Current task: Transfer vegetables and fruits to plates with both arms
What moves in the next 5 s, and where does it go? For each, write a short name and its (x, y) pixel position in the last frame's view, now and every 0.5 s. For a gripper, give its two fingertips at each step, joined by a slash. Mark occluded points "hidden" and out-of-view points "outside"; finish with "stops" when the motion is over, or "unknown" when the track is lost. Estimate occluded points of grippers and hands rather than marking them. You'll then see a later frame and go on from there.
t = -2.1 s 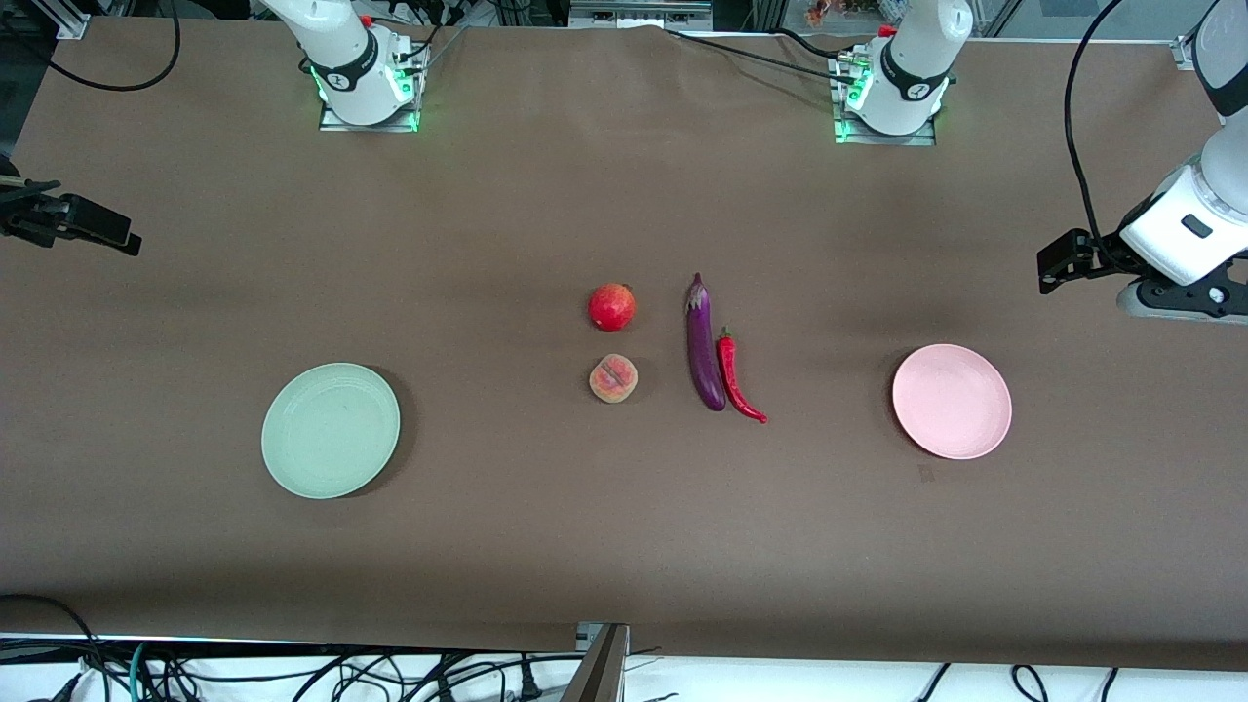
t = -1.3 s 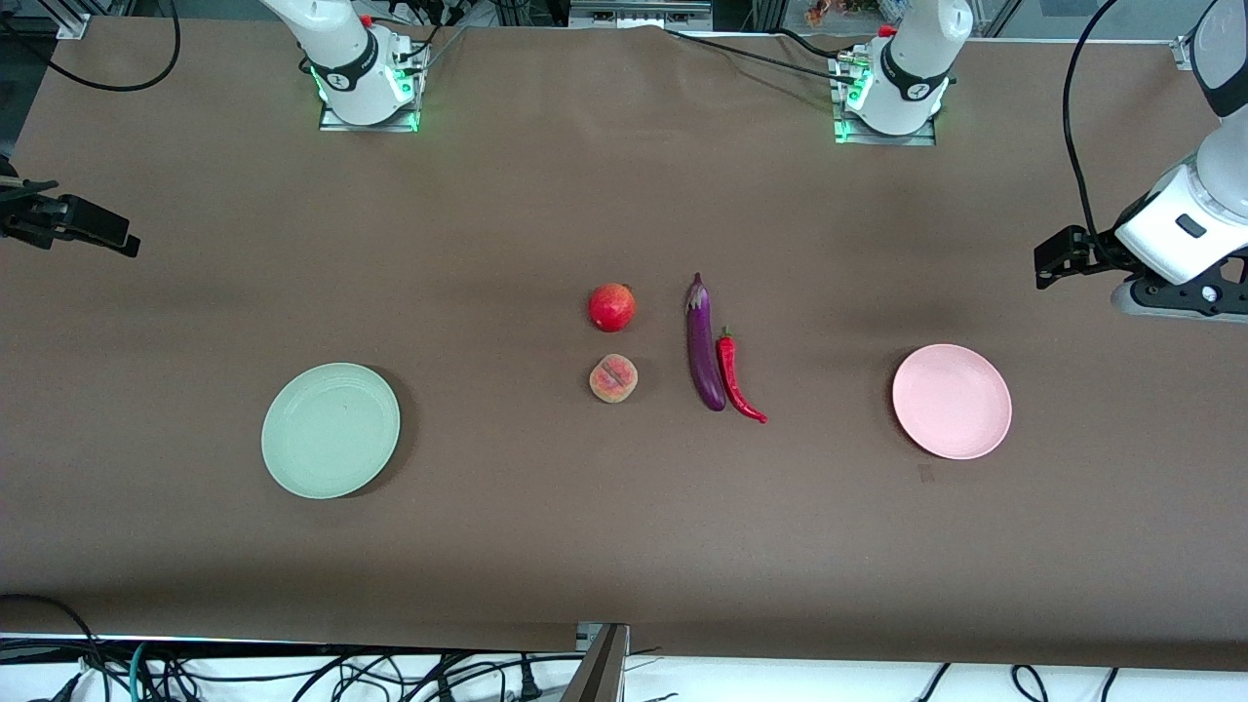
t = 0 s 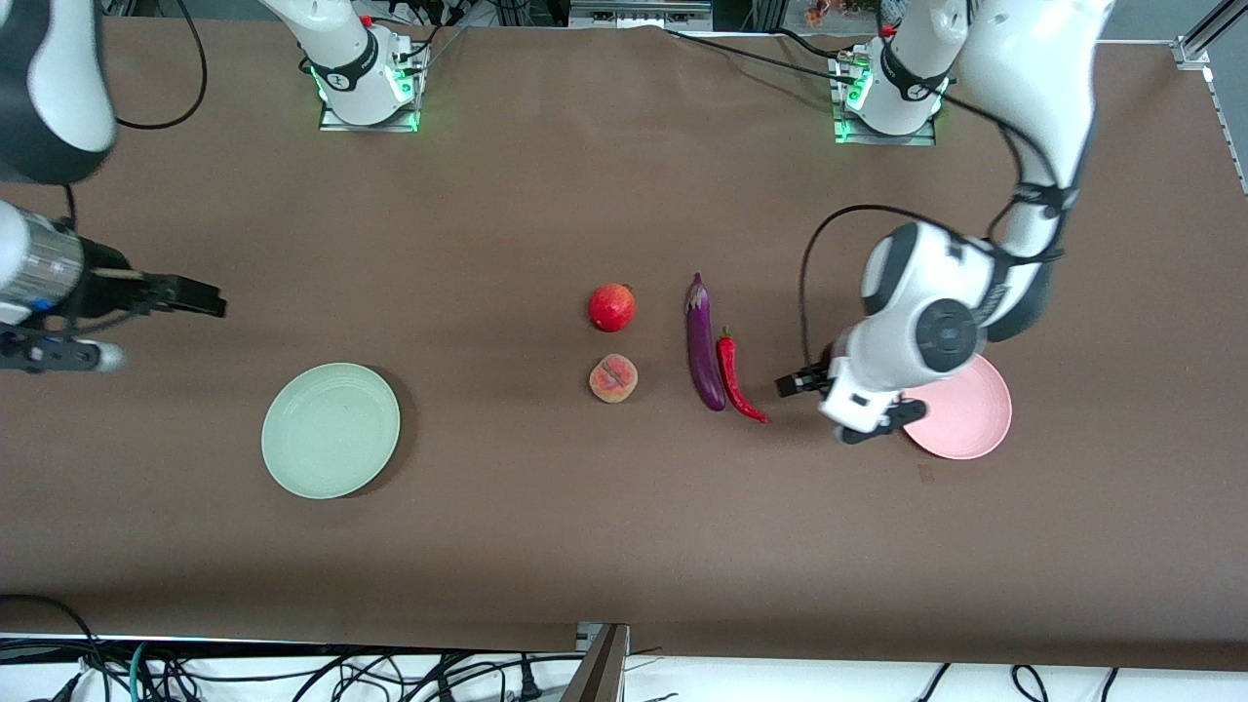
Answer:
red pomegranate: (612, 306) (612, 306) (612, 306) (612, 306) (612, 306) (612, 307) (612, 310) (612, 312) (556, 328) (393, 367) (301, 404)
red chili pepper: (735, 378) (735, 378) (735, 378) (735, 378) (741, 378) (768, 378) hidden (948, 392) stops
robot's left gripper: (788, 385)/(839, 368) (745, 393)/(788, 370) (737, 396)/(770, 377) (723, 399)/(748, 385) (728, 399)/(734, 395) (787, 397)/(795, 393) (907, 400)/(916, 398) (940, 398)/(957, 397) (915, 399)/(970, 398) (854, 392)/(910, 390) (702, 374)/(755, 365)
robot's right gripper: (149, 307)/(218, 310) (285, 349)/(349, 357) (403, 365)/(459, 374) (521, 350)/(573, 363) (569, 330)/(619, 343) (582, 316)/(632, 327) (584, 307)/(632, 318) (589, 306)/(629, 315) (540, 321)/(583, 329) (364, 371)/(413, 374) (257, 407)/(304, 407)

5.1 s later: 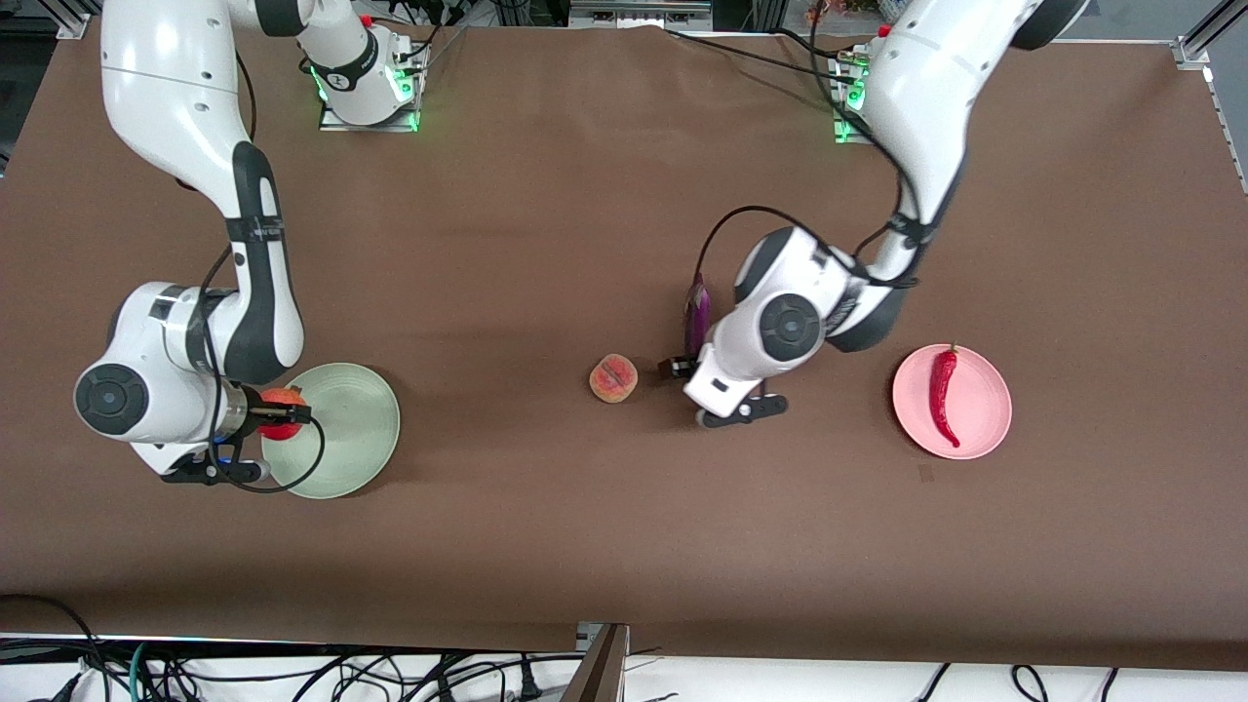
pinkish peach: (612, 378) (612, 378) (612, 378) (612, 378) (612, 378) (612, 378) (608, 379) (574, 387) (540, 395) (478, 406) (369, 419)
purple eggplant: (702, 345) (702, 345) (702, 345) (744, 344) (807, 348) (869, 355) (923, 361) (925, 365) stops
robot's left gripper: (670, 372)/(721, 362) (671, 378)/(719, 367) (679, 372)/(717, 364) (721, 371)/(741, 367) (862, 378)/(886, 376) (941, 382)/(965, 383) (910, 385)/(951, 388) (919, 401)/(980, 404) (989, 399)/(1068, 405) (1044, 300)/(1121, 312) (1017, 219)/(1100, 229)
robot's right gripper: (252, 416)/(299, 417) (265, 428)/(311, 428) (260, 429)/(318, 425) (348, 414)/(407, 407) (504, 386)/(559, 394) (565, 377)/(618, 385) (583, 374)/(634, 381) (586, 376)/(635, 383) (583, 384)/(625, 389) (453, 405)/(500, 406) (331, 423)/(379, 420)

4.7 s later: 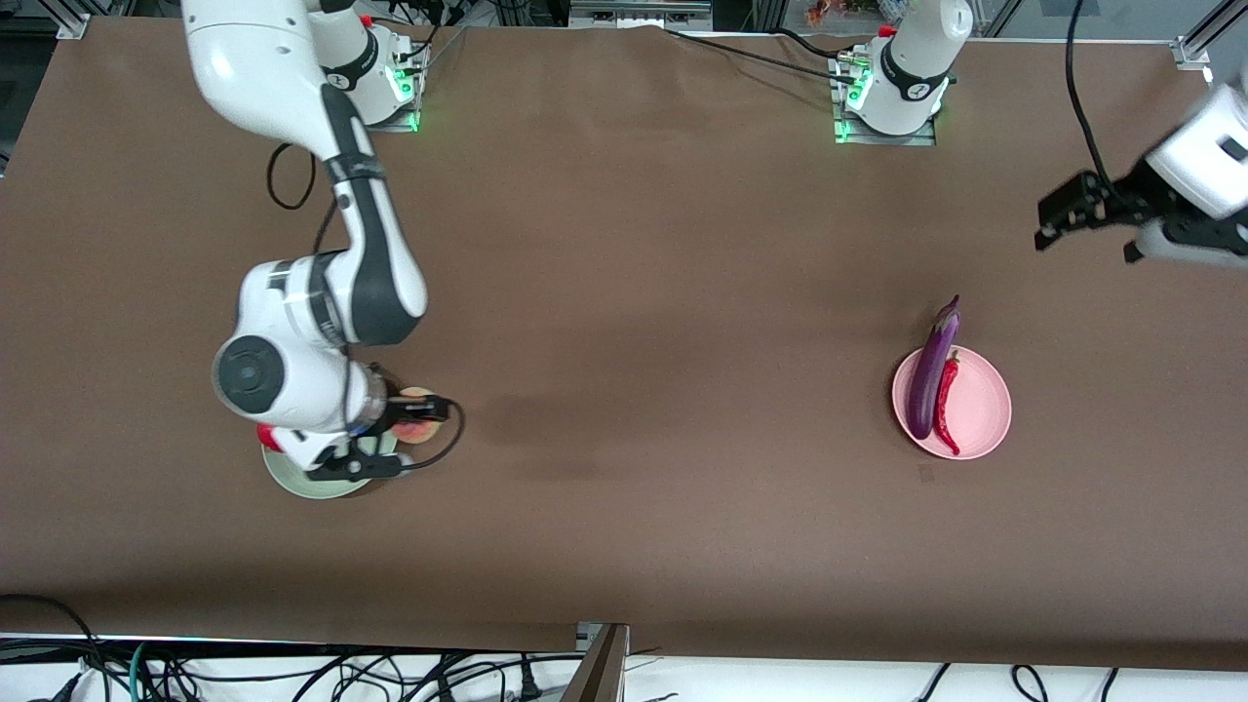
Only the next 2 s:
pinkish peach: (413, 413) (341, 423) stops
robot's right gripper: (392, 418)/(439, 415) (316, 425)/(363, 421) (314, 433)/(364, 429) (274, 414)/(333, 410) (164, 337)/(232, 336)

